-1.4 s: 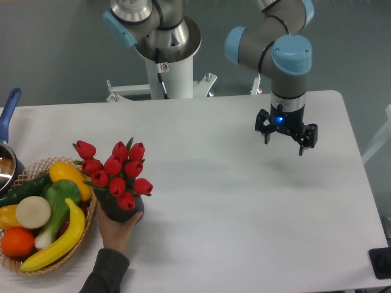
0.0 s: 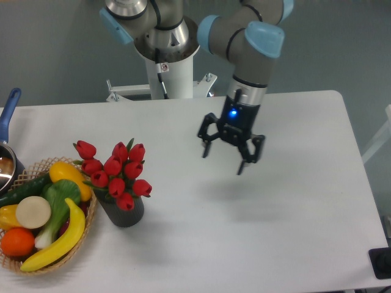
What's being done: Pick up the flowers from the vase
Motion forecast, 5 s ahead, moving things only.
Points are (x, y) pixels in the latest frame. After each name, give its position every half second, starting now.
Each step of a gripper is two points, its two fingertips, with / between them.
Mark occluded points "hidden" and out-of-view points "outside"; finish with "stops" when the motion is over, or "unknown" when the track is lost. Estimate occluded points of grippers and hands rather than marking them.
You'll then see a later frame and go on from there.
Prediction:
red tulip bouquet: (115, 178) (115, 178) (115, 178) (114, 178) (111, 178) (111, 175) (112, 170) (119, 159) (130, 139) (155, 125) (209, 147)
gripper: (239, 174)/(206, 158) (171, 172)/(144, 147) (138, 174)/(115, 146) (127, 186)/(105, 155) (124, 190)/(108, 168) (116, 181)/(116, 181) (114, 174)/(114, 174) (119, 167)/(119, 167) (127, 149)/(127, 149) (149, 133)/(149, 133) (214, 153)/(214, 153)

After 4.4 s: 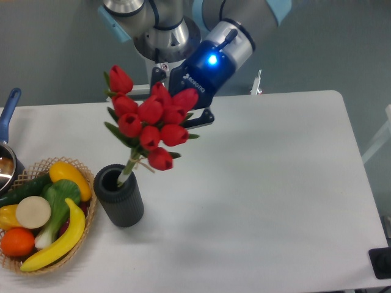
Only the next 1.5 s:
red tulip bouquet: (148, 122) (204, 145) (249, 161) (274, 170)
gripper: (145, 134)/(145, 134) (207, 151)/(207, 151) (271, 160)/(271, 160) (284, 163)/(281, 163)

